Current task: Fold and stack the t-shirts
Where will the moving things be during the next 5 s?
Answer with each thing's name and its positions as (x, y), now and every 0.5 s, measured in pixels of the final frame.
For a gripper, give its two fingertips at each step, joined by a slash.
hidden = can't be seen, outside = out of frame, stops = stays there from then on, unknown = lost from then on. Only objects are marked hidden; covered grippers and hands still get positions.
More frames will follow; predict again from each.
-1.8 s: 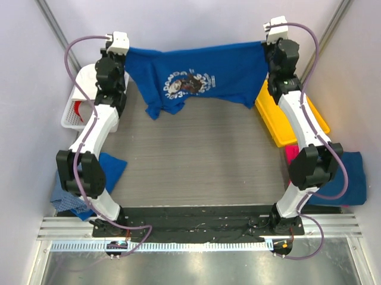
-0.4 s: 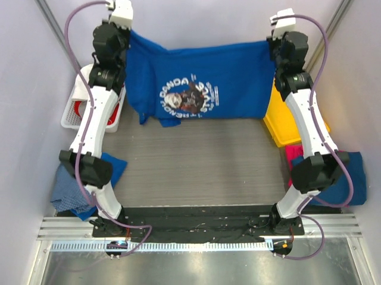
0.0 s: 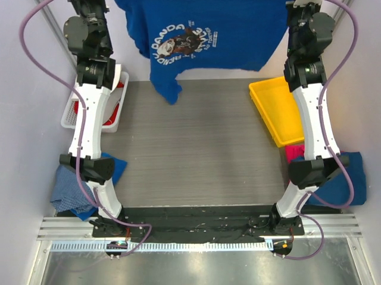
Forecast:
blue panda-print t-shirt: (201, 37) (194, 77) (196, 86) (200, 51) (192, 52) (186, 113) (195, 156) (198, 151) (198, 137) (197, 129) (198, 135)
robot's left gripper: outside (99, 32)/(100, 32) (108, 39)/(109, 39) outside outside outside (96, 73)/(96, 73) (124, 89)/(124, 89) (122, 73)/(122, 74) (121, 69)/(125, 70) (113, 70)/(130, 74)
robot's right gripper: outside (289, 45)/(289, 45) (280, 55)/(280, 55) (286, 4)/(286, 4) (310, 18)/(310, 18) (360, 57)/(360, 57) (291, 89)/(291, 89) (264, 106)/(264, 106) (261, 88)/(261, 88) (257, 83)/(257, 83) (251, 82)/(269, 75)

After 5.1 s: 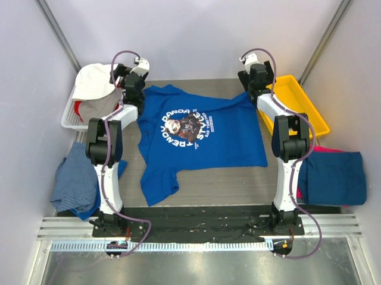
robot's left gripper: (113, 72)/(131, 76) (116, 86)/(136, 97) (125, 125)/(139, 139) (132, 134)/(145, 148) (133, 138)/(145, 153) (132, 137)/(144, 151) (130, 134)/(141, 149) (127, 132)/(137, 148) (121, 131)/(132, 147) (120, 134)/(131, 150) (131, 129)/(144, 146)
robot's right gripper: (251, 81)/(269, 75) (246, 98)/(264, 88) (249, 135)/(264, 122) (247, 145)/(261, 132) (247, 147)/(260, 134) (246, 145)/(258, 132) (247, 145)/(260, 132) (253, 160)/(266, 146) (254, 160)/(267, 146) (255, 159)/(268, 145) (251, 159)/(264, 145)

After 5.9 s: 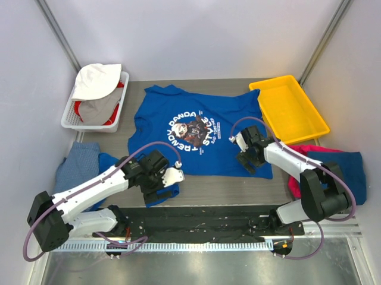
robot's left gripper: (151, 181)/(155, 200) (162, 187)/(164, 204) (166, 189)/(167, 200) (166, 191)/(167, 197) (165, 191)/(166, 196) (164, 190)/(165, 195) (164, 189)/(165, 194) (164, 190)/(165, 193) (162, 189)/(162, 189) (156, 190)/(156, 190) (153, 174)/(153, 174)
robot's right gripper: (254, 170)/(267, 157) (253, 170)/(266, 158) (253, 170)/(266, 158) (256, 175)/(268, 162) (257, 176)/(269, 162) (261, 185)/(269, 171) (261, 186)/(268, 173) (264, 180)/(266, 177) (266, 178)/(266, 178) (270, 178)/(270, 178) (268, 169)/(268, 169)

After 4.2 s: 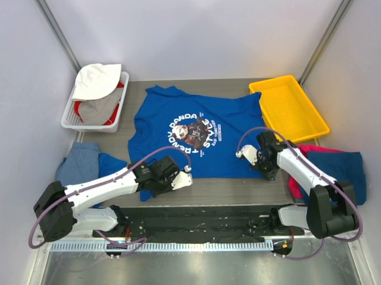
blue panda-print t-shirt: (197, 139) (198, 141) (200, 137) (200, 133) (200, 131) (201, 129) stops
robot's left gripper: (160, 188)/(160, 189) (155, 186)/(155, 186) (151, 162)/(151, 162) (156, 138)/(156, 138) (154, 134)/(154, 134) (159, 121)/(159, 121) (160, 122)/(160, 122) (162, 120)/(162, 121) (164, 118)/(164, 118) stops
robot's right gripper: (268, 178)/(268, 178) (271, 176)/(271, 176) (266, 164)/(266, 164) (263, 156)/(263, 156) (263, 147)/(263, 147) (263, 144)/(263, 144) (262, 141)/(262, 141) (262, 141)/(262, 141) (263, 141)/(263, 141) (262, 140)/(262, 140) (261, 137)/(261, 137)

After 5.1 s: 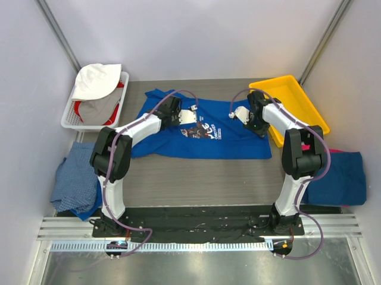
robot's left gripper: (166, 118)/(166, 118) (165, 114)/(165, 114) (165, 114)/(166, 114) (165, 104)/(168, 117) (163, 94)/(168, 110) (154, 101)/(161, 118) (141, 121)/(149, 138) (136, 125)/(144, 140) (133, 121)/(141, 136) (128, 118)/(137, 133) (128, 112)/(138, 127)
robot's right gripper: (261, 137)/(261, 137) (264, 137)/(264, 137) (263, 138)/(264, 137) (262, 139)/(265, 133) (262, 138)/(265, 133) (259, 135)/(264, 129) (259, 145)/(266, 137) (258, 146)/(264, 138) (257, 147)/(264, 140) (258, 149)/(264, 141) (250, 150)/(256, 142)

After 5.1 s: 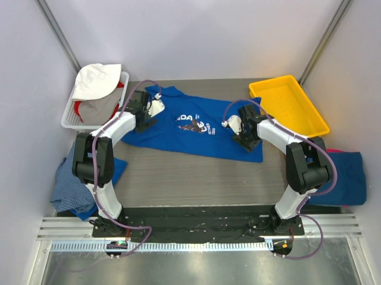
blue panda-print t-shirt: (195, 125) (196, 124) (199, 127) (202, 131) (205, 134) stops
robot's left gripper: (128, 112)/(138, 127) (128, 113)/(138, 127) (128, 117)/(139, 132) (130, 119)/(140, 135) (132, 132)/(141, 149) (129, 130)/(137, 147) (129, 122)/(139, 139) (132, 116)/(143, 133) (142, 118)/(154, 133) (155, 122)/(165, 137) (155, 123)/(165, 138)
robot's right gripper: (249, 150)/(255, 142) (248, 153)/(253, 145) (251, 151)/(256, 143) (258, 165)/(263, 152) (261, 167)/(266, 154) (263, 167)/(268, 154) (264, 168)/(269, 155) (261, 165)/(268, 152) (254, 150)/(265, 136) (248, 147)/(260, 134) (248, 147)/(259, 134)

